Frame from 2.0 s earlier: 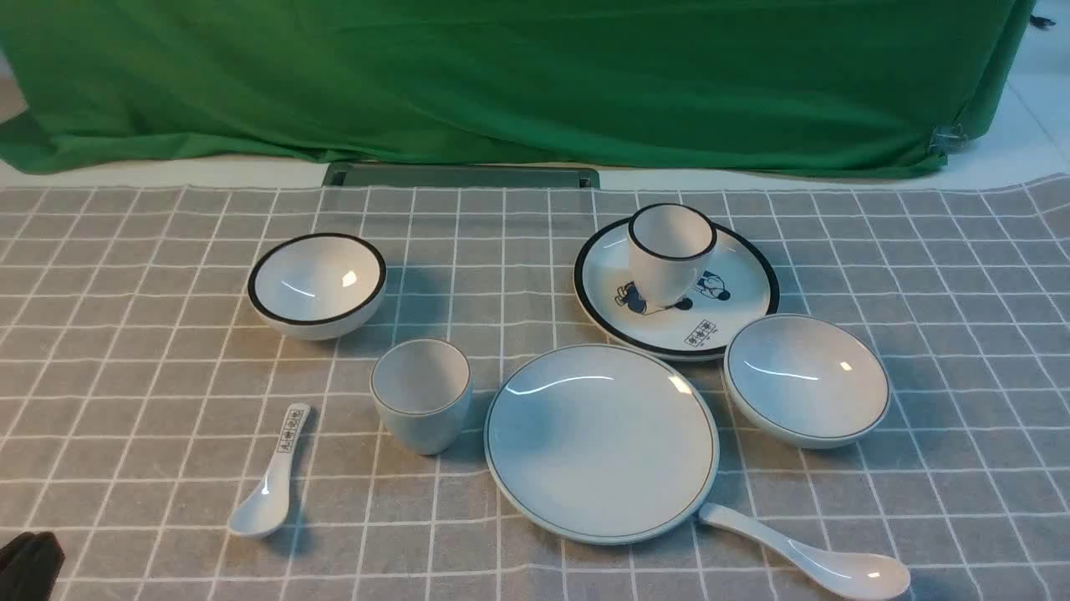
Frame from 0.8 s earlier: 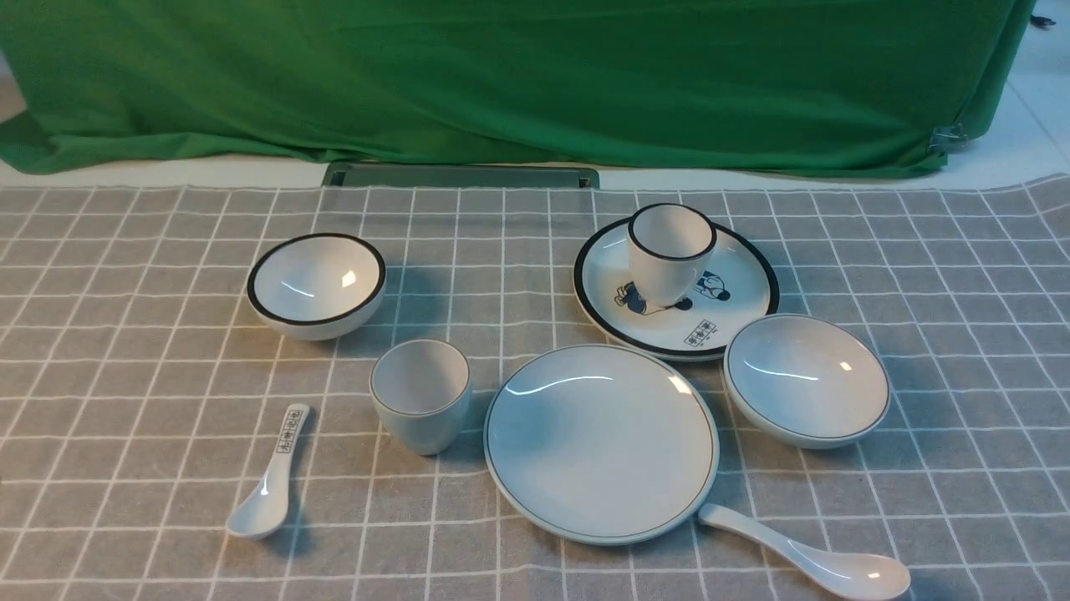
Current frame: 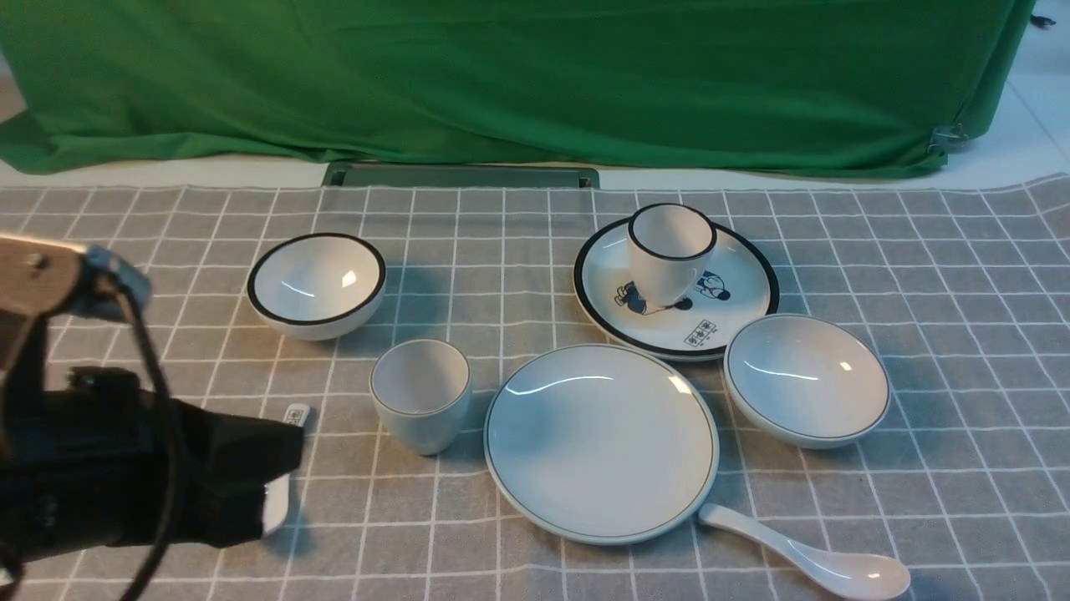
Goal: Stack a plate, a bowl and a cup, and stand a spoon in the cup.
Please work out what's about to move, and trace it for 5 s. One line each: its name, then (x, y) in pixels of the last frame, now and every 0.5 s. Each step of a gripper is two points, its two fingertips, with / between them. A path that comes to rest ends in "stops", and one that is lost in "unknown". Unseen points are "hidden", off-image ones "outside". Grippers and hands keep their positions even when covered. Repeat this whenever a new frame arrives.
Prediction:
white bowl with thin rim line: (808, 382) (808, 382) (808, 381) (813, 376) (817, 370) (794, 369) (662, 383) (607, 407) (599, 416) stops
white cup with thin rim line: (421, 396) (421, 396) (421, 396) (421, 396) (421, 396) (421, 396) (421, 396) (421, 396) (421, 396) (420, 394) (446, 373)
robot's left gripper: (261, 442)/(263, 443) (364, 454)/(366, 455) (371, 441)/(372, 443) (251, 380)/(253, 382) (208, 376)/(210, 378) (211, 399)/(213, 402) (210, 404)/(211, 407) (232, 455)/(234, 457) (339, 417)/(340, 418) (429, 374)/(444, 396) (424, 427)/(431, 440)
robot's right gripper: outside outside (1061, 477)/outside (804, 420)/(839, 392) (758, 455)/(786, 424) (753, 409)/(760, 401) (559, 450)/(565, 441) (568, 505)/(600, 461) (641, 448)/(662, 419) (831, 515)/(843, 492) outside/(1033, 591)

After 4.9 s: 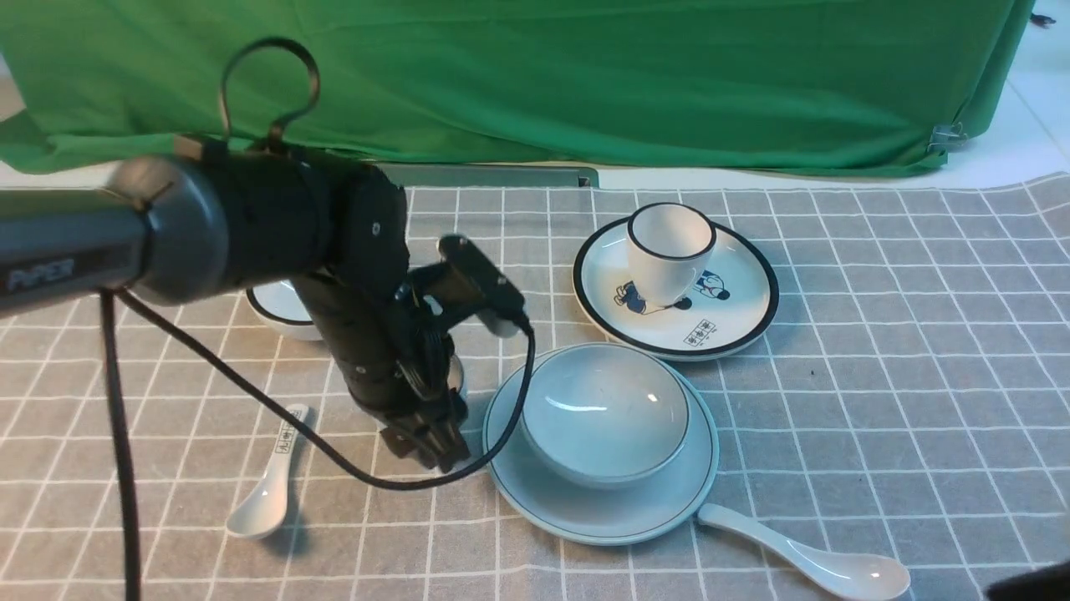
white cup with thin rim line: (416, 389) (563, 311) (584, 351) (604, 391) stops
plain white ceramic spoon: (813, 556) (813, 556) (813, 556) (813, 556) (813, 556) (813, 556) (817, 552) (794, 493) (702, 364) (613, 304) (589, 326)
robot's left gripper: (424, 412)/(443, 446) (586, 317)/(589, 322) (617, 402)/(618, 407) (625, 392)/(633, 415) (646, 273)/(673, 308) (382, 336)/(383, 337) (272, 352)/(273, 354) (270, 362)/(271, 364) (267, 360)/(269, 362) (281, 393)/(282, 395) (282, 394)/(283, 396)
robot's right gripper: outside/(993, 592) outside outside outside outside/(926, 544) (773, 557)/(795, 511) (746, 554)/(765, 511) (785, 566)/(794, 548) (675, 263)/(698, 253) (582, 255)/(603, 246) (574, 294)/(596, 285)

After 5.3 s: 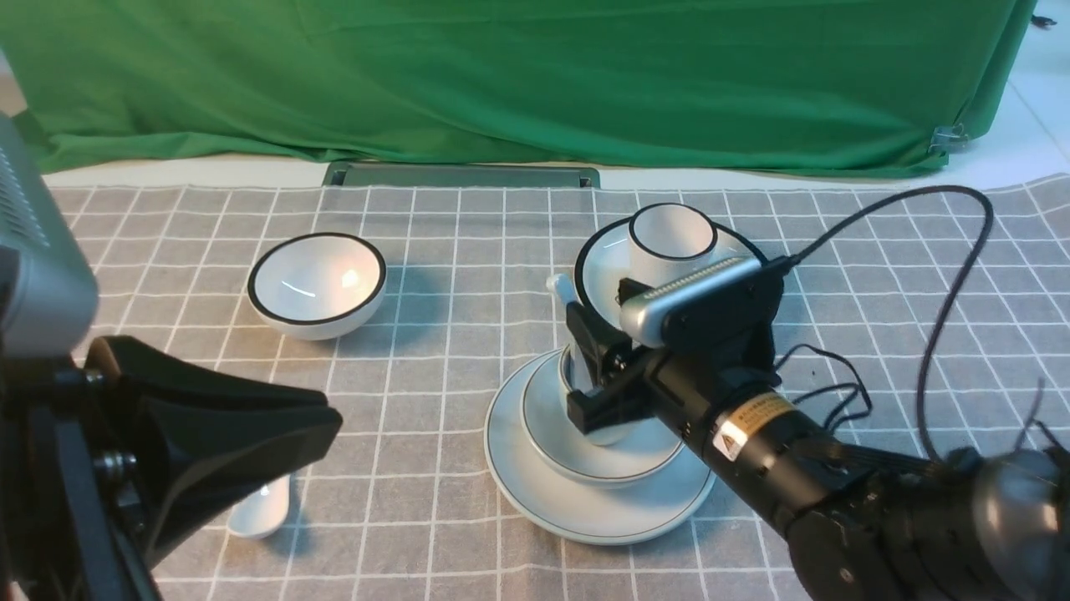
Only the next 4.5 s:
robot's left gripper: (279, 391)/(281, 393) (129, 437)/(130, 439) (246, 592)/(247, 594) outside outside outside outside (42, 521)/(44, 521) (39, 550)/(41, 551) (40, 551)/(42, 551)
robot's right gripper: (572, 311)/(622, 288) (695, 399)/(710, 386) (814, 531)/(817, 527) (896, 478)/(898, 476) outside outside outside outside stops

